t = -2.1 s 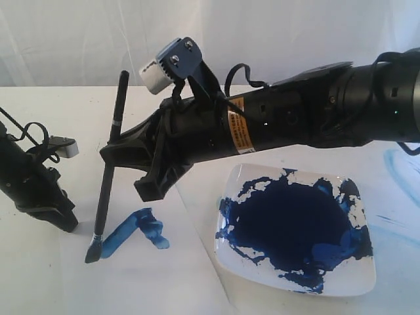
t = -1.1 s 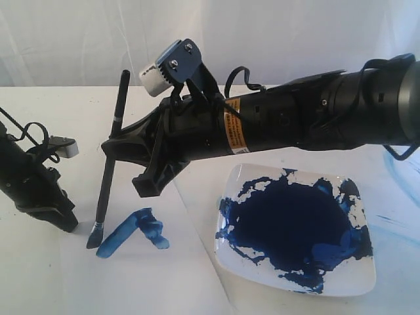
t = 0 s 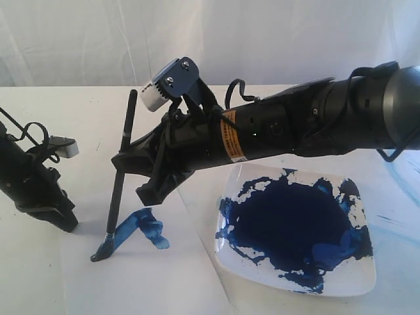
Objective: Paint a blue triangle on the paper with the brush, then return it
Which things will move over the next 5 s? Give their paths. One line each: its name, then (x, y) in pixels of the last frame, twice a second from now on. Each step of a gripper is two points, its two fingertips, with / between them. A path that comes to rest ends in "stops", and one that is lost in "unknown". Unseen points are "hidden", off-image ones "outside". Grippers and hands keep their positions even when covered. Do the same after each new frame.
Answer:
black paintbrush: (119, 180) (124, 183) (127, 182) (153, 142) (180, 101) (184, 92) (173, 103) (167, 100) (173, 87) (178, 70) (203, 54)
robot's left gripper: (74, 229)/(75, 229) (74, 229)/(75, 229) (74, 229)/(75, 229) (74, 229)/(75, 229) (74, 229)/(75, 229) (74, 217)/(75, 217) (66, 176)/(67, 177) (60, 161)/(62, 161) stops
robot's right gripper: (114, 165)/(119, 158) (130, 169)/(135, 163) (127, 162)/(132, 156) (125, 109)/(133, 106) (175, 87)/(181, 84) (183, 81)/(189, 78) (171, 92)/(177, 89) (163, 90)/(170, 87) (168, 82)/(175, 80) (170, 45)/(177, 42) (195, 14)/(203, 11)

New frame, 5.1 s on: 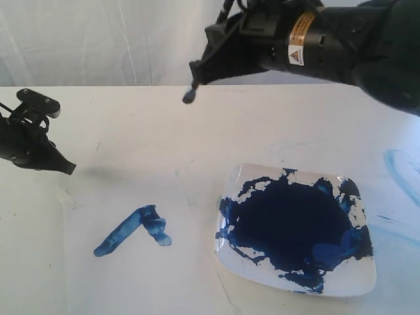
black paintbrush: (209, 51) (167, 118) (159, 133) (154, 136) (154, 139) (154, 139) (146, 131) (132, 140) (118, 164) (114, 167) (115, 168)
robot's left gripper: (59, 160)/(61, 160) (59, 160)/(61, 160) (59, 160)/(61, 160) (59, 160)/(61, 160) (60, 160)/(62, 160) (80, 154)/(82, 154) (90, 182)/(92, 182) (91, 197)/(93, 196) (91, 199)/(92, 199) (87, 202)/(89, 202) (86, 212)/(88, 212)
robot's right gripper: (207, 33)/(215, 29) (162, 119)/(168, 112) (151, 128)/(158, 121) (148, 130)/(155, 124) (149, 134)/(156, 128) (149, 134)/(156, 128) (143, 131)/(150, 125) (119, 129)/(126, 123) (111, 144)/(117, 138) (111, 153)/(117, 147) (111, 153)/(117, 147)

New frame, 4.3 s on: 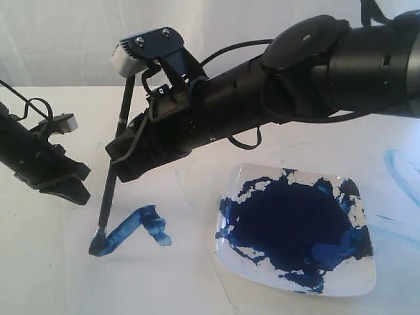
black paintbrush: (114, 167) (115, 168) (115, 168) (126, 178) (146, 178) (178, 168) (188, 136) (260, 79) (288, 104) (317, 128) (331, 152)
robot's left gripper: (88, 202)/(89, 201) (87, 205)/(88, 205) (86, 218)/(88, 218) (86, 218)/(87, 217) (86, 218)/(87, 217) (86, 218)/(87, 217) (86, 216)/(88, 216) (59, 134)/(61, 134) outside outside outside
robot's right gripper: (111, 153)/(117, 147) (111, 153)/(117, 147) (112, 153)/(118, 148) (124, 167)/(130, 161) (149, 166)/(155, 159) (180, 159)/(185, 153) (185, 134)/(191, 128) (256, 79)/(263, 73) (339, 53)/(346, 50) (355, 90)/(360, 92) (367, 120)/(371, 124)

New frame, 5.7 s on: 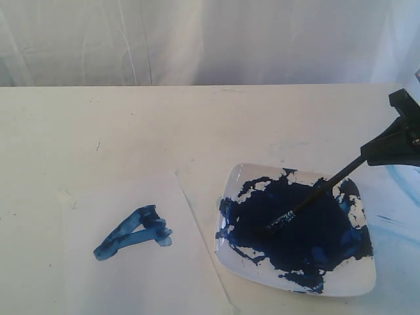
black paintbrush: (323, 190) (317, 194) (318, 199) (316, 191) (313, 187) (308, 187) (306, 188) (305, 190) (303, 189) stops
robot's right gripper: (361, 155)/(365, 160) (355, 157)/(359, 162) (352, 161)/(355, 166) (355, 155)/(359, 160) (350, 137)/(353, 143) (343, 147)/(346, 153) (337, 160)/(340, 165) (334, 159)/(337, 165) (329, 152)/(338, 172) (390, 105)/(390, 106) outside

